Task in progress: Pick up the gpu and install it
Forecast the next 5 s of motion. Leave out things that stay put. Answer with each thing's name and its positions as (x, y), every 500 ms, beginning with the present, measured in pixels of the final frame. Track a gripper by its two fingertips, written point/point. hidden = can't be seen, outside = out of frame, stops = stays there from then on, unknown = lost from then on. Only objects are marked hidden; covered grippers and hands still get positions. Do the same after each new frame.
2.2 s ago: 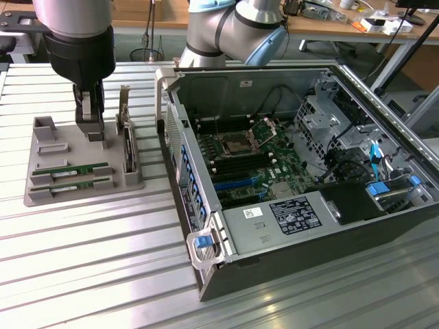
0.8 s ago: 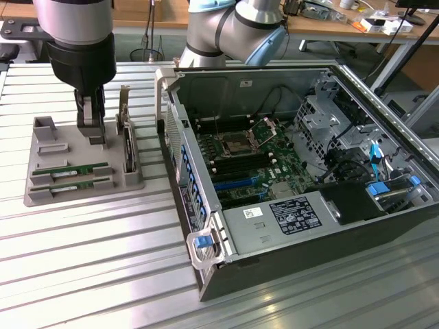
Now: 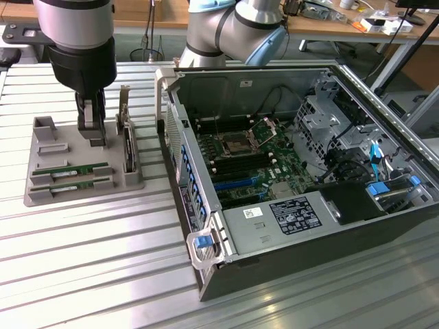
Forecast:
gripper: (98, 135)/(98, 144) (98, 136)/(98, 145) (99, 137)/(99, 146) (99, 138)/(99, 147) (98, 138)/(98, 147) (93, 139)/(93, 148) (92, 140)/(92, 149) (92, 142)/(92, 151) (92, 144)/(92, 153) stops

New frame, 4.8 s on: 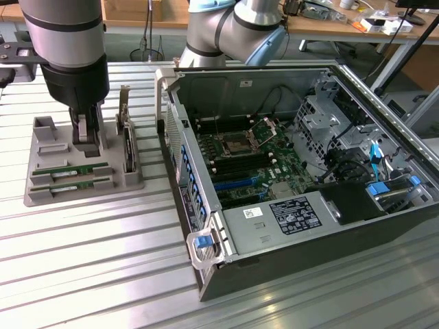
gripper: (93, 146)/(93, 155) (93, 146)/(93, 156) (93, 148)/(93, 157) (93, 149)/(93, 158) (94, 150)/(94, 159) (94, 151)/(94, 160) (94, 152)/(94, 161) (94, 153)/(94, 163) (95, 155)/(95, 164) stops

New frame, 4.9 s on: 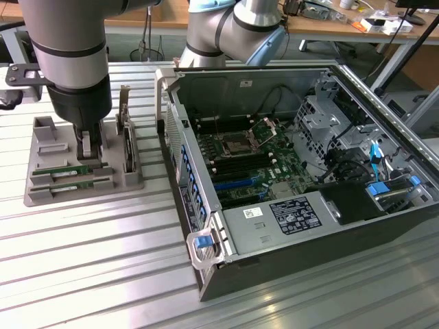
gripper: (95, 157)/(95, 166) (95, 159)/(96, 168) (96, 160)/(96, 169) (96, 161)/(96, 170) (96, 162)/(97, 171) (96, 163)/(97, 172) (97, 165)/(97, 174) (97, 166)/(97, 175) stops

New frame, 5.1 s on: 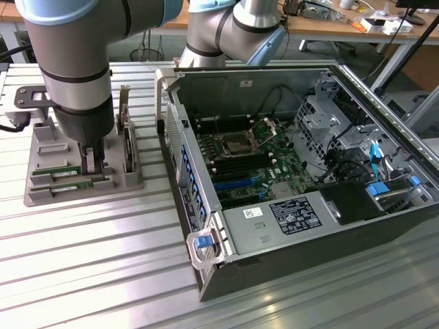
gripper: (98, 169)/(98, 178) (98, 170)/(98, 179) (98, 171)/(99, 180) (98, 172)/(99, 181) (99, 174)/(99, 183) (99, 174)/(99, 183) (99, 176)/(100, 185) (94, 177)/(94, 186) (84, 176)/(84, 185) (76, 175)/(76, 184) (75, 176)/(75, 185)

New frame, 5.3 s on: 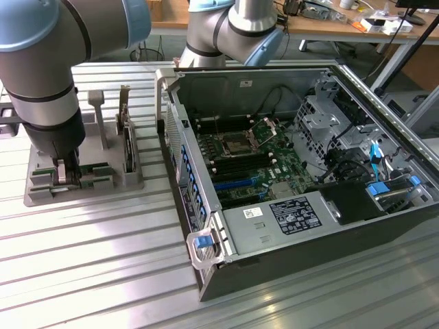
green RAM stick: (71, 186) (71, 186) (71, 186) (71, 185) (70, 184) (70, 183) (69, 180) (68, 178) (67, 175) (65, 171) (63, 168)
gripper: (75, 178)/(75, 187) (75, 178)/(75, 187) (75, 180)/(75, 186) (75, 182)/(75, 183) (75, 182)/(75, 183) (73, 179)/(73, 180) (72, 176)/(72, 177) (71, 174)/(71, 175) (70, 171)/(70, 172) (69, 167)/(69, 168) (67, 163)/(67, 164)

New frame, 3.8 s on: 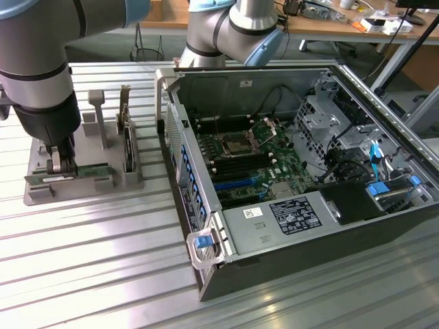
green RAM stick: (67, 176) (66, 173) (64, 169) (62, 165) (61, 162) (59, 158) (57, 154) (54, 148) (52, 143) (50, 139) (48, 134)
gripper: (71, 172)/(71, 173) (69, 169)/(69, 170) (68, 165)/(68, 166) (66, 161)/(66, 162) (65, 158)/(65, 158) (63, 154)/(63, 154) (62, 150)/(62, 150) (59, 144)/(59, 145) (57, 138)/(57, 139) (55, 134)/(55, 135) (53, 129)/(53, 130)

